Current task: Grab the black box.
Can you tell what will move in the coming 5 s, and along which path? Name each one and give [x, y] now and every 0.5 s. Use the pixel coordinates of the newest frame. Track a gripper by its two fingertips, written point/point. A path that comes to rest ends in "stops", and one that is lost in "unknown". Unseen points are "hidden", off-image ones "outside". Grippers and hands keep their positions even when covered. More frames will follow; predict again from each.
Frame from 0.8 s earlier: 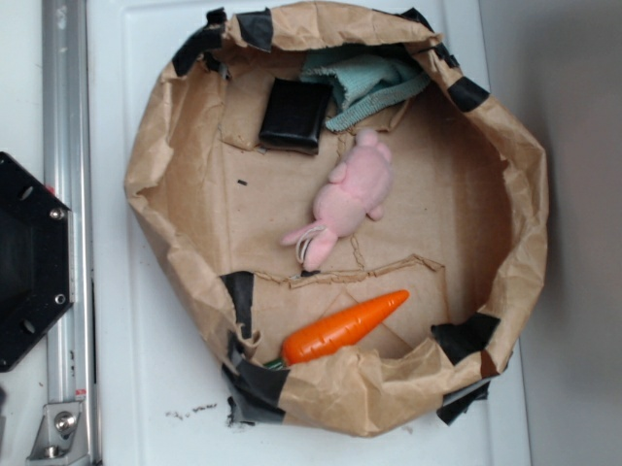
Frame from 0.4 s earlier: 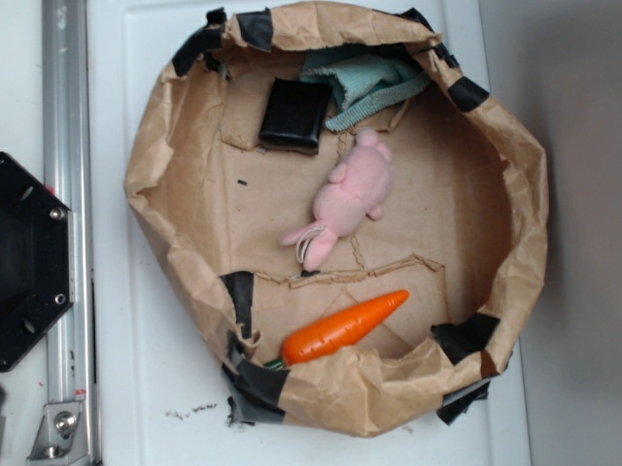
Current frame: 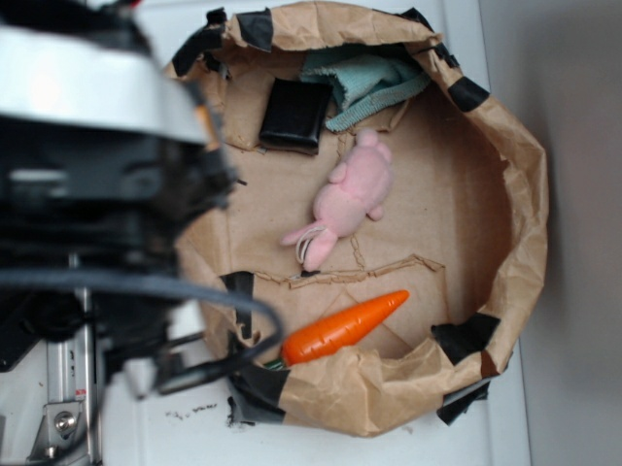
robot gripper: [180, 121]/[165, 267] [211, 105]/[217, 218] [242, 89]/[269, 170] [268, 63]/[290, 136] [282, 44]/[290, 121] [287, 64]/[292, 145] [296, 97]/[296, 184] [281, 82]/[281, 163] [277, 74]/[278, 148] [289, 77]/[291, 142] [301, 80]/[305, 136]

